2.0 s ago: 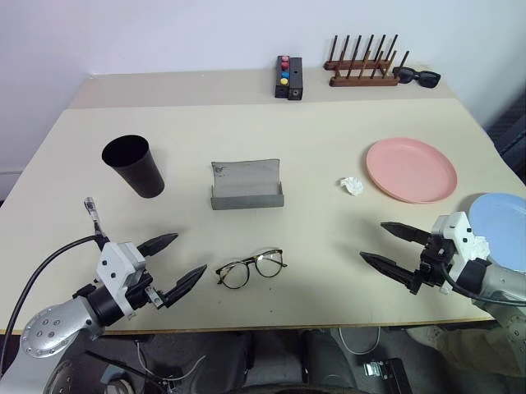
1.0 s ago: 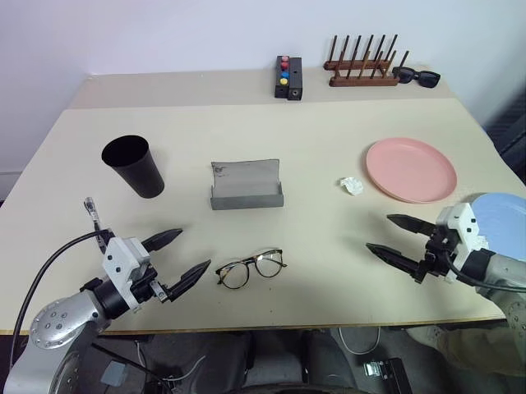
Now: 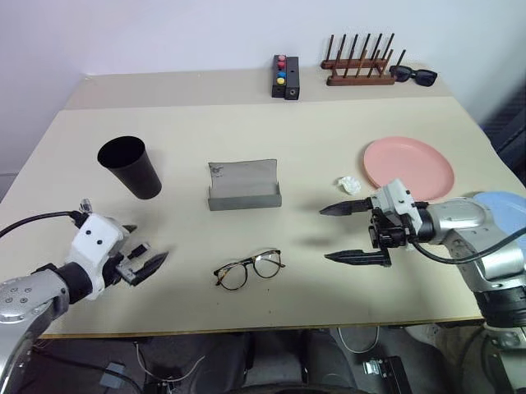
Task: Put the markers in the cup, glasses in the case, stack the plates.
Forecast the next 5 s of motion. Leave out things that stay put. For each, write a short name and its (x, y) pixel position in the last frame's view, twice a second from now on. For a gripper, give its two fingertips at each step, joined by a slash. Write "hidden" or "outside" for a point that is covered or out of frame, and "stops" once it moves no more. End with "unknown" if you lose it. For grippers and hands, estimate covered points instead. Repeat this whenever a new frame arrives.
left gripper: (137, 227)/(168, 252) (128, 239)/(155, 265) (118, 252)/(143, 279) (113, 261)/(135, 289) (127, 249)/(143, 268) (141, 237)/(151, 248) (127, 236)/(140, 250) (116, 248)/(135, 281) (118, 247)/(130, 282) (127, 257)/(132, 273) (131, 262)/(133, 267)
right gripper: (320, 212)/(325, 256) (313, 209)/(318, 253) (306, 207)/(311, 250) (300, 204)/(306, 248) (301, 202)/(306, 245) (302, 199)/(306, 242) (302, 197)/(306, 239) (303, 201)/(307, 243) (300, 199)/(302, 241) stops

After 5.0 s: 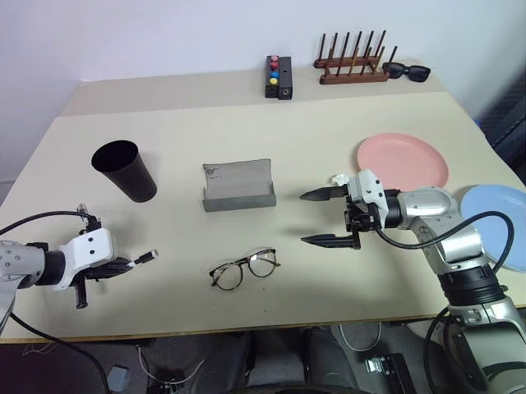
white marker with black cap: (127, 265) (172, 203) (182, 148) (108, 78) (38, 97) (35, 113) (64, 123) (88, 144) (122, 177) (126, 178) (131, 176)
clear pen with dark grip: (88, 230) (85, 231) (85, 231) hidden (77, 240) (77, 240) hidden hidden hidden (77, 240) (81, 236)
gray glasses case: (239, 185) (237, 185) (237, 185) (232, 187) stops
left gripper: (131, 262)/(133, 267) (174, 199)/(178, 202) (181, 145)/(187, 148) (106, 78)/(114, 78) (35, 98)/(44, 96) (32, 113)/(41, 111) (60, 121)/(68, 120) (58, 126)/(81, 125) (32, 138)/(63, 136) (5, 156)/(13, 155) (3, 221)/(36, 223)
right gripper: (299, 197)/(301, 239) (296, 194)/(296, 235) (277, 149)/(271, 194) (270, 157)/(266, 199) (261, 159)/(259, 199) (265, 158)/(262, 195) (266, 149)/(261, 188) (266, 147)/(261, 187) (266, 150)/(261, 189) (265, 151)/(261, 191) (262, 181)/(265, 221)

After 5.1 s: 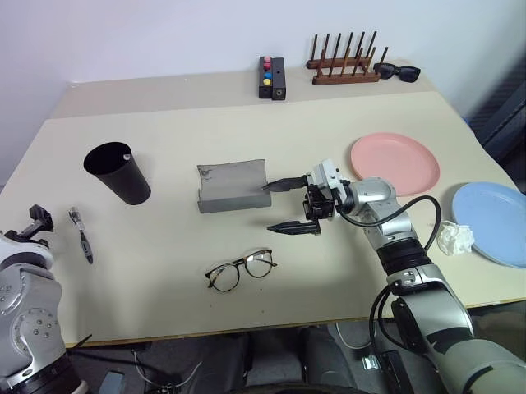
clear pen with dark grip: (82, 236) (80, 236) (72, 238) (56, 237) (33, 165) (48, 86) (72, 90) (76, 102) (71, 105) (74, 103) (76, 102)
left gripper: (4, 236)/(44, 240) (51, 242)/(89, 231) (66, 246)/(81, 240) (59, 240)/(66, 238) (36, 168)/(44, 167) (48, 92)/(56, 89) (71, 94)/(80, 94) (74, 107)/(82, 105) (70, 111)/(79, 109) (72, 108)/(81, 106) (69, 105)/(86, 104)
right gripper: (261, 188)/(266, 228) (260, 186)/(265, 227) (261, 183)/(263, 224) (260, 181)/(262, 223) (260, 175)/(261, 216) (261, 167)/(260, 208) (263, 165)/(261, 205) (264, 160)/(261, 200) stops

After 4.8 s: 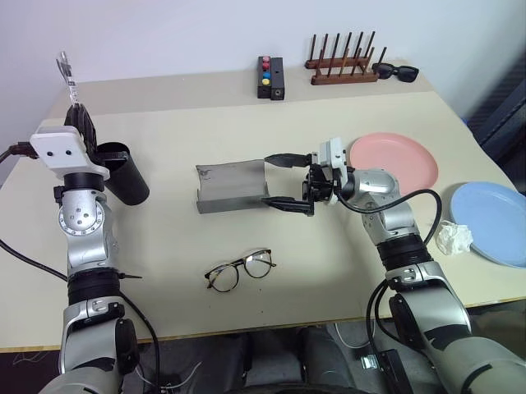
clear pen with dark grip: (76, 102) hidden hidden (112, 167) (112, 167) (112, 167) hidden hidden (112, 167) stops
gray glasses case: (233, 186) (233, 186) (233, 186) (233, 186) (233, 186) (233, 184) (234, 178) (237, 181) (252, 195) (245, 207) (246, 209)
left gripper: (74, 105)/(82, 104) (62, 104)/(92, 103) (85, 95)/(125, 99) (172, 129)/(195, 145) (212, 177)/(219, 199) (214, 194)/(215, 213) (213, 192)/(215, 203) (214, 196)/(217, 201) (228, 212)/(232, 218) (225, 222)/(228, 228) (226, 226)/(229, 232)
right gripper: (264, 158)/(261, 199) (263, 158)/(260, 199) (271, 160)/(267, 201) (295, 167)/(285, 204) (313, 175)/(296, 208) (322, 176)/(302, 207) (323, 171)/(303, 202) (324, 167)/(303, 199) (328, 170)/(307, 200) (336, 181)/(316, 210) (347, 193)/(330, 225)

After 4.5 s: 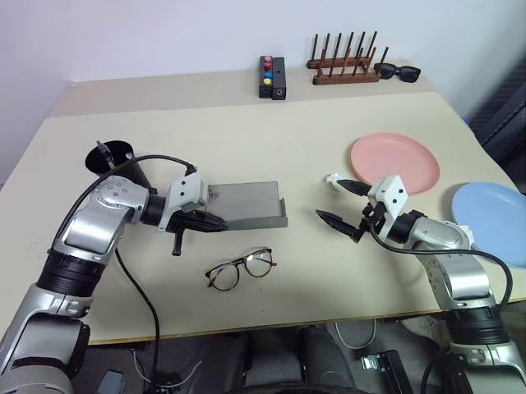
tortoiseshell eyeglasses: (241, 269) (241, 269) (241, 269) (241, 269) (241, 269) (242, 269) (245, 268) (245, 268) (245, 261) (248, 230) (251, 198)
left gripper: (225, 222)/(228, 228) (226, 226)/(229, 232) (226, 230)/(229, 236) (227, 233)/(229, 239) (228, 234)/(229, 249) (229, 234)/(228, 259) (238, 245)/(236, 275) (245, 250)/(244, 276) (248, 245)/(249, 261) (249, 220)/(250, 231) (250, 195)/(251, 200)
right gripper: (336, 181)/(316, 210) (347, 193)/(330, 225) (357, 204)/(344, 239) (366, 213)/(355, 251) (370, 214)/(358, 251) (375, 214)/(361, 250) (376, 215)/(362, 250) (376, 216)/(361, 252) (376, 216)/(361, 252) (376, 213)/(360, 249) (376, 210)/(359, 245)

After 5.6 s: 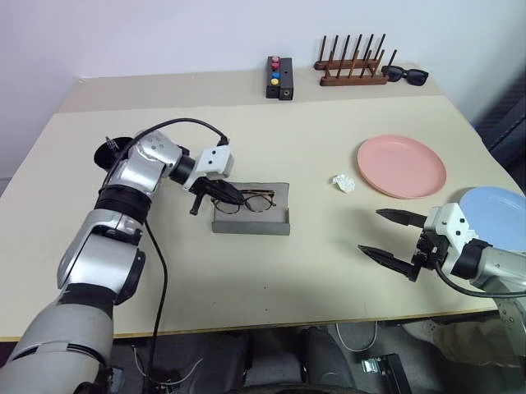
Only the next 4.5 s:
gray glasses case: (251, 209) (251, 209) (251, 209) (251, 209) (251, 210) (251, 213) (251, 221) stops
tortoiseshell eyeglasses: (242, 201) (251, 212) (256, 217) (256, 217) (256, 217) (256, 217) hidden hidden hidden hidden
left gripper: (243, 199)/(244, 204) (251, 210)/(251, 215) (257, 189)/(250, 215) (258, 159)/(255, 183) (251, 168)/(252, 173) (247, 185)/(247, 190) (245, 220)/(245, 225) (266, 172)/(267, 176) (288, 176)/(298, 213) (307, 178)/(315, 218)
right gripper: (376, 211)/(358, 245) (376, 212)/(358, 246) (375, 211)/(357, 246) (373, 209)/(355, 244) (370, 209)/(351, 243) (369, 209)/(350, 244) (368, 207)/(349, 241) (382, 199)/(358, 231) (444, 191)/(408, 213) (483, 190)/(449, 209)

